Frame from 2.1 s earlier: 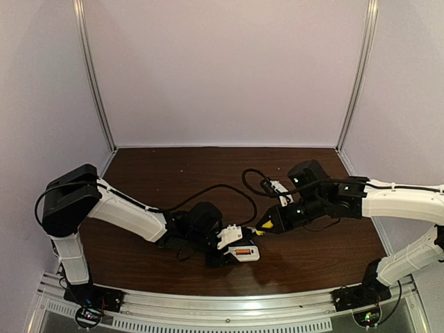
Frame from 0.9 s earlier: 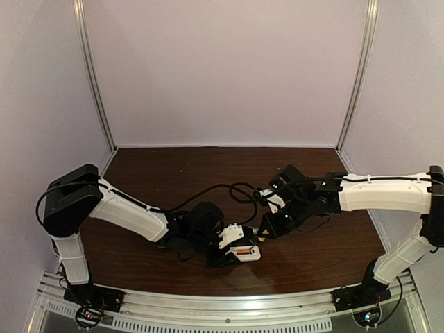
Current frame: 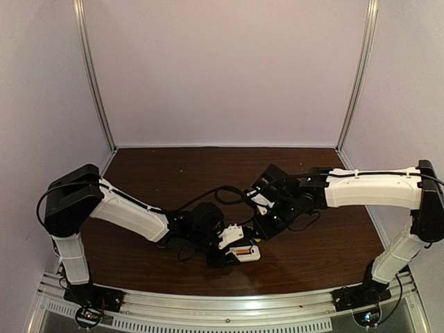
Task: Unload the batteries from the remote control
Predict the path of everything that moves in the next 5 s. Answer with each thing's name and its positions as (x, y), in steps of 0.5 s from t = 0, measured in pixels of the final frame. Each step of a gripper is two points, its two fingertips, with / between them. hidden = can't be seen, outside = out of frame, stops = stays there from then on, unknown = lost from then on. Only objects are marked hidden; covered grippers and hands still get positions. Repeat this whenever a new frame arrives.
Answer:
yellow-handled screwdriver: (259, 237) (264, 239) (261, 236) (258, 241) (266, 241) (267, 241) (263, 242) (261, 239) (260, 235) (256, 233) (253, 236)
orange battery: (243, 251) (243, 252) (243, 253) (243, 258) (241, 260) (241, 260) (239, 253) (239, 249) (238, 247) (238, 247) (236, 250)
robot's left gripper: (235, 250)/(238, 263) (235, 250)/(238, 263) (235, 251)/(238, 264) (235, 256)/(237, 268) (233, 259)/(235, 271) (233, 259)/(235, 270) (231, 250)/(234, 263) (231, 247)/(235, 260) stops
robot's right gripper: (254, 237)/(257, 235) (259, 238)/(262, 237) (256, 234)/(258, 234) (252, 240)/(255, 240) (261, 238)/(264, 237) (264, 240)/(267, 239) (257, 243)/(260, 242) (258, 235)/(261, 235) (256, 234)/(260, 233) (253, 232)/(256, 231) (249, 234)/(253, 233)

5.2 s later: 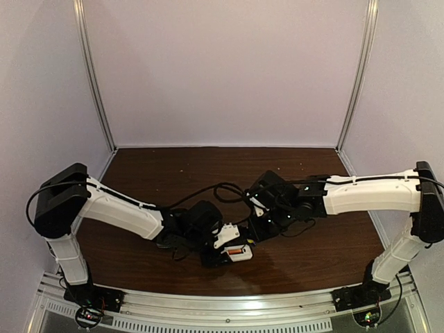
white remote control: (232, 255) (230, 268) (232, 273) (237, 274) (236, 274) (233, 264) (232, 257) stops
yellow-handled screwdriver: (252, 238) (255, 249) (261, 253) (270, 245) (272, 241) (269, 241) (263, 237) (259, 236) (256, 237) stops
orange battery: (235, 251) (233, 265) (236, 271) (241, 273) (240, 273) (237, 262) (237, 255) stops
purple battery: (235, 254) (232, 265) hidden hidden hidden (237, 257) stops
robot's left gripper: (228, 250)/(231, 263) (224, 266)/(227, 277) (228, 269)/(231, 278) (233, 273)/(235, 281) (231, 273)/(233, 280) (229, 254)/(232, 266) stops
robot's right gripper: (247, 237)/(251, 236) (248, 249)/(251, 249) (257, 250)/(260, 251) (265, 239)/(267, 240) (267, 238)/(270, 239) (265, 242)/(269, 242) (256, 232)/(260, 233) (255, 234)/(259, 234) (251, 236)/(255, 236) stops

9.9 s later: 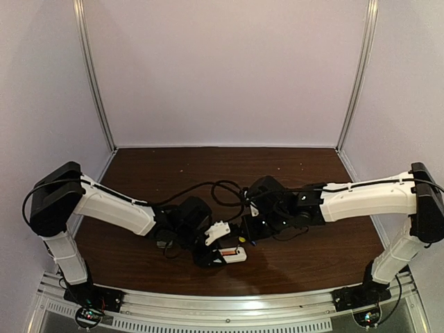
white remote control: (225, 256) (233, 261) (240, 265) (240, 265) (230, 272) (224, 273) (225, 254) (225, 231) (224, 207) (227, 194) (232, 190)
yellow-handled screwdriver: (244, 236) (255, 240) (265, 244) (271, 244) (289, 238) (304, 236) (306, 221) (304, 198) (294, 176) (274, 167) (263, 165)
orange battery: (229, 253) hidden hidden hidden (244, 265) stops
purple battery: (229, 255) hidden hidden hidden hidden hidden hidden hidden (230, 208) (233, 195) (238, 192)
robot's left gripper: (222, 253)/(225, 264) (228, 259)/(231, 268) (237, 265)/(239, 269) (237, 265)/(239, 267) (223, 275)/(226, 275) (219, 276)/(223, 276) (220, 255)/(224, 260) (220, 225)/(224, 236) (221, 200)/(221, 217) (224, 185)/(223, 203) (232, 182)/(229, 199)
robot's right gripper: (239, 235)/(243, 234) (250, 239)/(253, 239) (262, 241)/(265, 242) (266, 242)/(270, 243) (292, 235)/(295, 237) (303, 233)/(306, 235) (305, 213)/(309, 215) (304, 191)/(308, 193) (292, 170)/(295, 170) (271, 161)/(273, 160) (255, 162)/(257, 159)

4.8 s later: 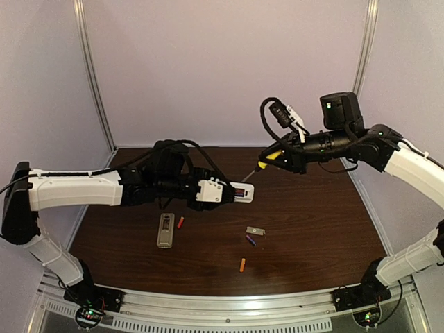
white remote control: (230, 191) (235, 187) (237, 186) (237, 185) (235, 187) (230, 189) (226, 191) (221, 189) (217, 193) (213, 190) (213, 187)
yellow-handled screwdriver: (265, 163) (260, 168) (258, 169) (259, 167) (257, 170) (251, 175) (244, 178) (237, 174) (233, 178) (227, 176) (229, 172)
purple battery: (237, 194) (242, 190) (244, 189) (244, 188) (241, 189) (239, 190) hidden hidden hidden (229, 231) (230, 231)
robot's left gripper: (229, 182)/(227, 200) (234, 178)/(232, 195) (236, 178)/(234, 196) (236, 177)/(235, 194) (235, 178)/(232, 195) (231, 179)/(228, 196) (228, 182)/(224, 199) (223, 181)/(219, 197) (220, 188)/(215, 202) (215, 185)/(211, 199) (215, 183)/(211, 197)
robot's right gripper: (260, 158)/(262, 155) (254, 165)/(256, 162) (254, 166)/(256, 162) (252, 171)/(253, 167) (249, 174)/(251, 170) (244, 175)/(246, 171) (241, 175)/(242, 172) (234, 172)/(235, 169) (229, 178)/(230, 175) (222, 175)/(224, 172) (223, 173)/(224, 170)

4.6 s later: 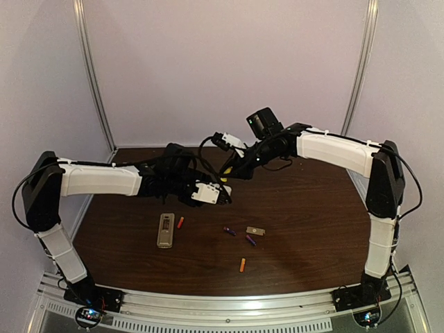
white remote control: (212, 189) (213, 186) (213, 182) (209, 178) (208, 174) (213, 176) (216, 181) (213, 189) (212, 200) (212, 207) (212, 207)
yellow-handled screwdriver: (226, 176) (230, 171) (235, 169) (243, 172) (253, 180) (259, 192) (261, 196) (264, 197) (264, 197) (266, 198) (261, 195)
robot's left gripper: (214, 184)/(210, 198) (216, 181)/(212, 195) (215, 177)/(213, 192) (209, 171)/(209, 187) (205, 167)/(208, 183) (212, 168)/(219, 181) (209, 178)/(218, 188) (209, 185)/(217, 193) (206, 197)/(214, 204) (200, 193)/(216, 207) (202, 182)/(215, 202)
robot's right gripper: (222, 174)/(223, 172) (224, 171)/(225, 169) (230, 167)/(232, 164) (237, 169)/(239, 166) (252, 172)/(254, 169) (254, 193)/(257, 191) (259, 192)/(262, 191) stops

